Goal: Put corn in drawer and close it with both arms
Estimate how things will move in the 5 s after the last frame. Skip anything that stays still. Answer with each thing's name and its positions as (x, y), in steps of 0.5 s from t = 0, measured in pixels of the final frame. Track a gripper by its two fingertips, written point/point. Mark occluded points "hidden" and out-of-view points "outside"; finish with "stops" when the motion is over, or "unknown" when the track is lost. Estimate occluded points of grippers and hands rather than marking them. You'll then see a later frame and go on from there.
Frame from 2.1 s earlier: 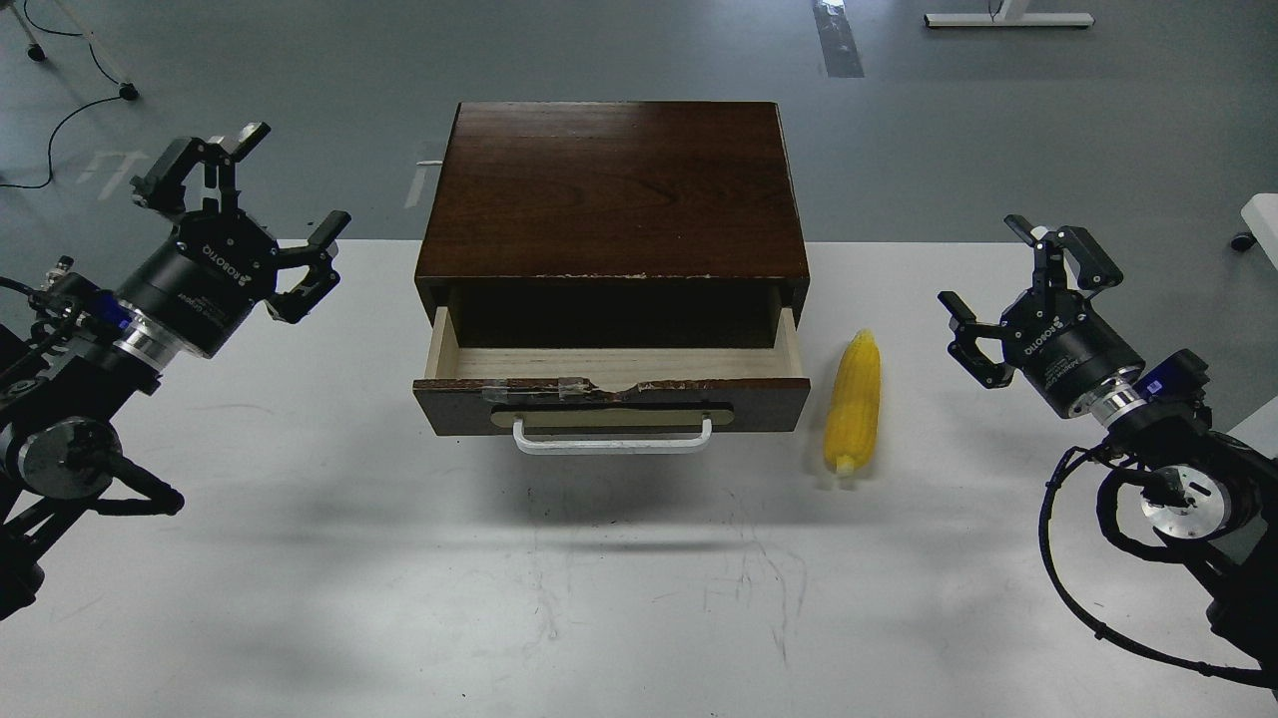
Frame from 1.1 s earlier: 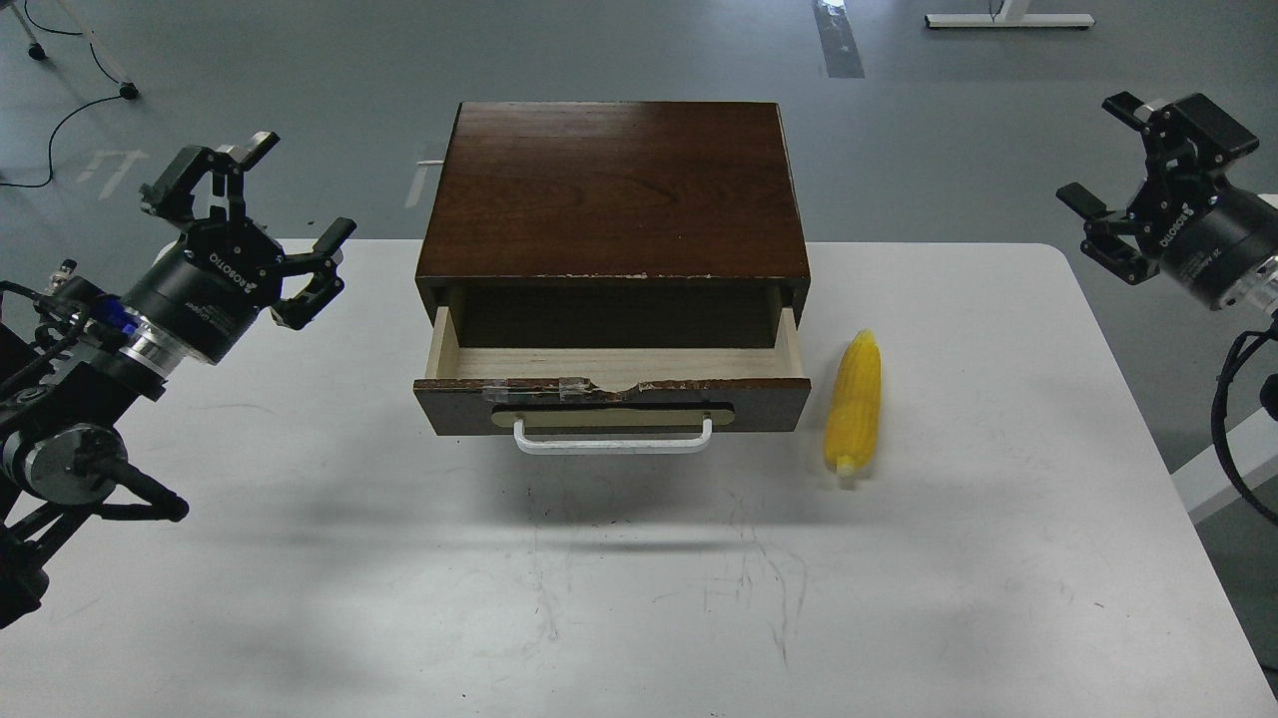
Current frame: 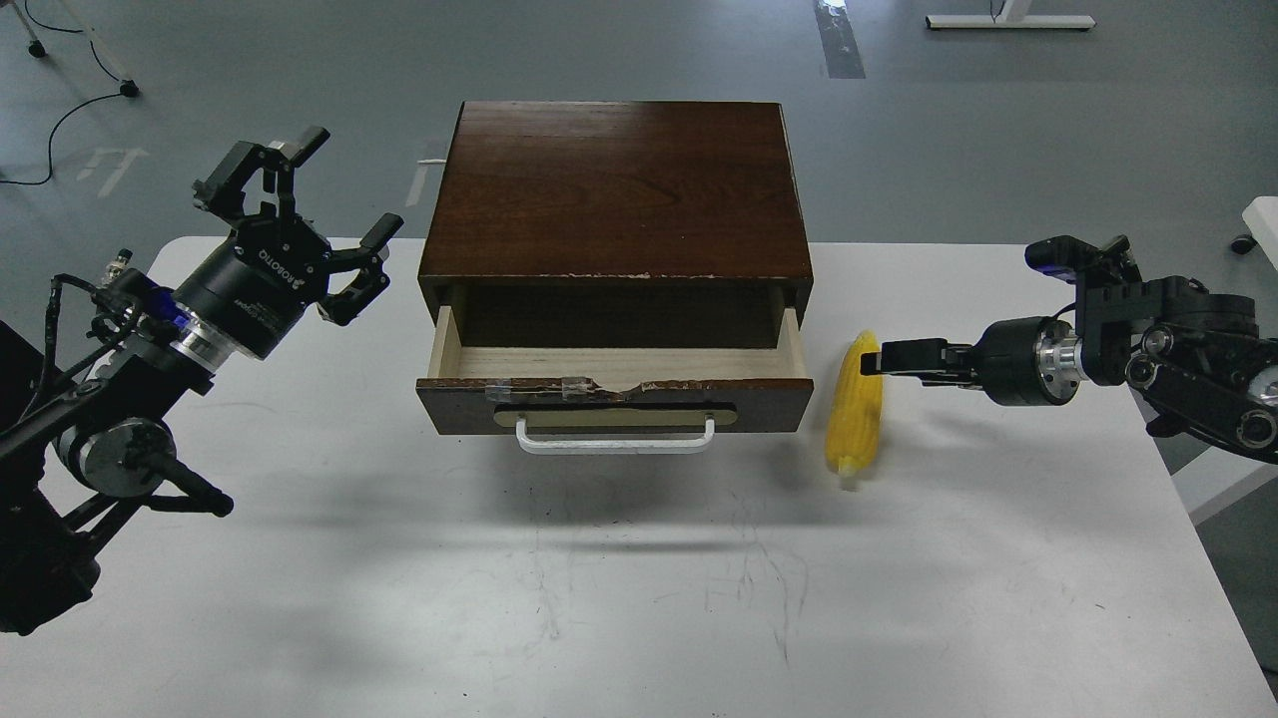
yellow corn cob: (853, 403) (853, 403) (853, 403) (850, 403) (845, 398) (893, 297) (830, 121) (705, 164) (659, 334) stops
robot's left gripper: (312, 122)/(385, 202) (306, 118)/(380, 198) (309, 121)/(382, 201) (307, 125)/(381, 204) (307, 127)/(380, 206) (311, 128)/(384, 207) (307, 122)/(379, 202) (291, 118)/(362, 199) stops
robot's right gripper: (868, 368)/(924, 382) (864, 369)/(921, 386) (846, 387)/(903, 401) (824, 396)/(873, 408) (838, 407)/(838, 407) (911, 321)/(911, 321) (867, 51)/(867, 51) (638, 239)/(638, 239) (681, 342)/(681, 342) (669, 356)/(672, 324) (665, 367)/(672, 301)

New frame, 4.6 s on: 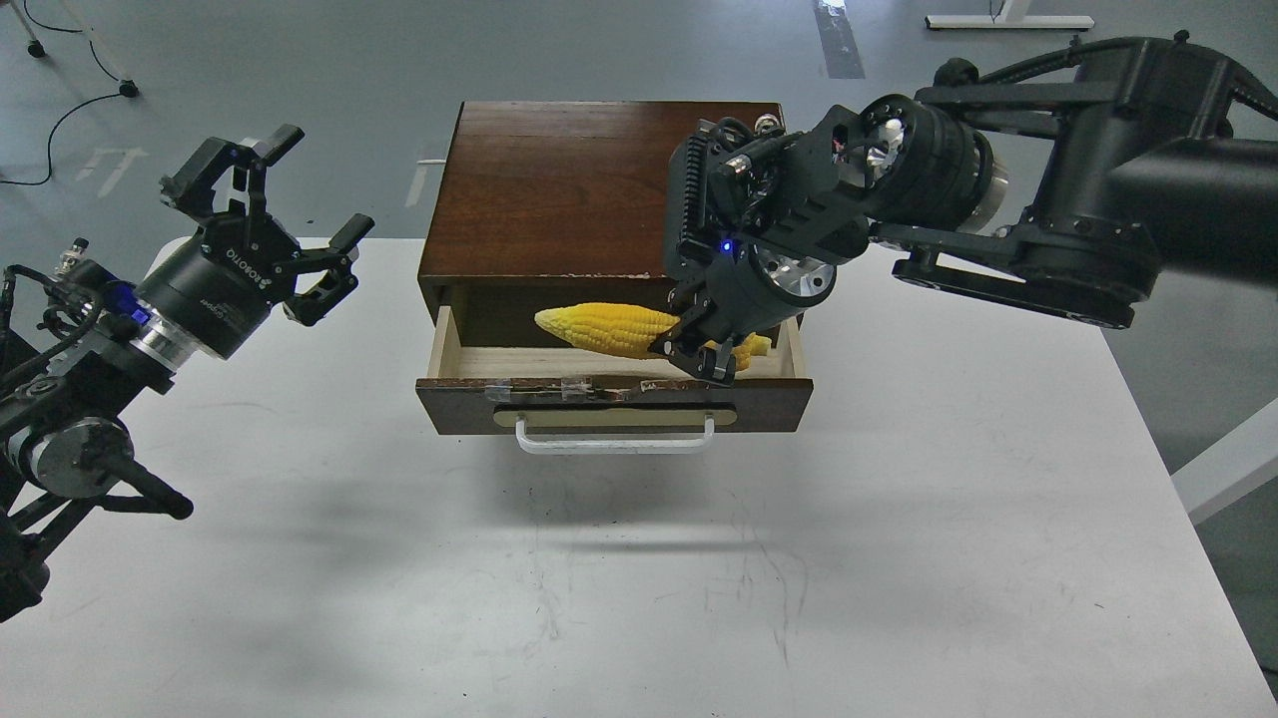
robot's left gripper: (285, 120)/(356, 202) (288, 121)/(359, 203) (286, 119)/(357, 201) (287, 115)/(358, 197) (360, 134)/(398, 211) (548, 115)/(538, 148) (742, 501)/(737, 490) (697, 547)/(697, 547) (642, 464)/(642, 464) (628, 446)/(628, 446) (620, 427)/(620, 427)
robot's right gripper: (669, 364)/(674, 316) (663, 365)/(671, 297) (647, 255)/(688, 180) (914, 54)/(924, 126) (1024, 129)/(981, 207) (993, 190)/(956, 261) (991, 217)/(958, 286) (991, 231)/(959, 299) (989, 235)/(958, 303) (983, 235)/(951, 303) (979, 239)/(948, 306)

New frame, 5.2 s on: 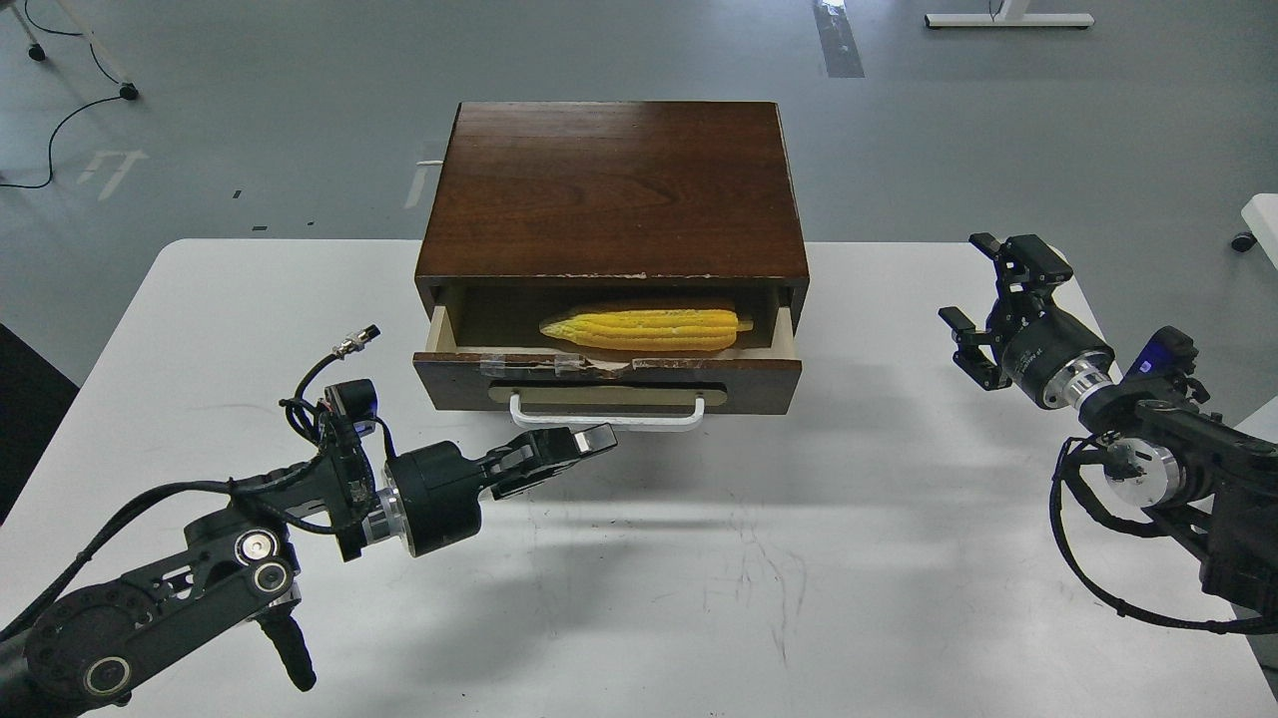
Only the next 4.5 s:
yellow corn cob: (647, 327) (647, 315) (647, 305) (647, 294) (647, 295) (647, 295) hidden hidden hidden hidden
wooden drawer with white handle: (609, 353) (610, 338) (611, 323) (613, 312) (613, 313) (613, 313) (613, 309) stops
robot's left gripper: (611, 422)/(611, 422) (601, 399)/(601, 399) (593, 388)/(593, 388) (585, 372)/(585, 372) (593, 378)/(593, 378) (586, 379)/(586, 379) (583, 375)/(583, 375) (580, 359)/(580, 359) (567, 345)/(567, 345) (579, 383)/(572, 395)
robot's right gripper: (979, 241)/(948, 308) (980, 249)/(949, 316) (980, 263)/(950, 329) (980, 263)/(949, 330) (980, 268)/(950, 335) stops

